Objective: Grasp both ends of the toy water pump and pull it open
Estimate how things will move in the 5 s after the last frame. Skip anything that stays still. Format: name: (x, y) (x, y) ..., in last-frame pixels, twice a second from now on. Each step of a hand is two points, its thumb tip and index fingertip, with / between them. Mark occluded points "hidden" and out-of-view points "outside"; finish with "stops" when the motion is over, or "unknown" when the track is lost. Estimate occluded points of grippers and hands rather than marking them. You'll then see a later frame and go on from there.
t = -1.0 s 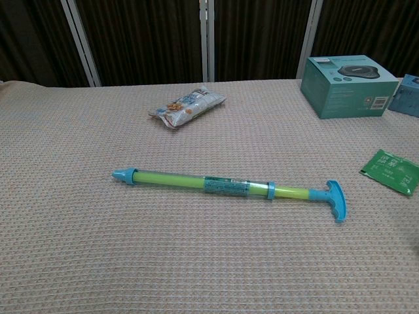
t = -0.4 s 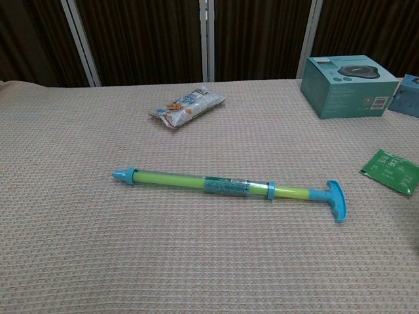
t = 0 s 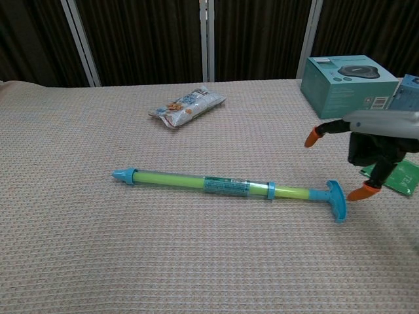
green and blue toy water pump: (230, 187) (230, 187) (230, 187) (230, 186) (232, 175) (236, 165) (228, 164) (225, 166) (223, 167) (220, 166) (209, 156)
left robot hand: outside outside outside outside (3, 179)/(12, 101) (54, 173)/(90, 95) (112, 177)/(146, 104) (151, 190)/(174, 143) (159, 185)/(171, 156) (150, 174)/(155, 156) (113, 166)/(116, 151)
right robot hand: (348, 198)/(306, 146) (315, 207)/(292, 175) (313, 207)/(300, 187) (311, 207)/(303, 189) (310, 195)/(306, 181) (317, 184)/(313, 169) (311, 181)/(307, 166) (310, 183)/(306, 168) (311, 181)/(307, 167) (313, 177)/(310, 163) (324, 165)/(320, 152)

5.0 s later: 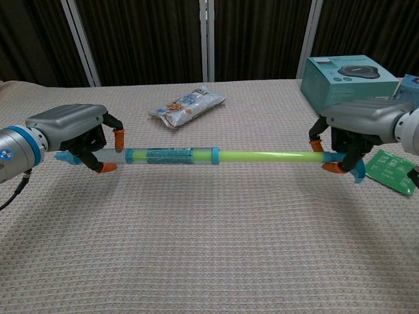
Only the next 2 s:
green and blue toy water pump: (210, 156) (197, 148) (191, 158) (194, 177) (193, 179)
left robot hand: (116, 167)/(119, 151) (69, 162)/(72, 147) (52, 165)/(62, 136) (29, 154)/(48, 96) (0, 131)/(14, 59)
right robot hand: (323, 166)/(319, 153) (337, 154)/(335, 141) (341, 163)/(323, 130) (362, 165)/(319, 97) (386, 148)/(340, 73)

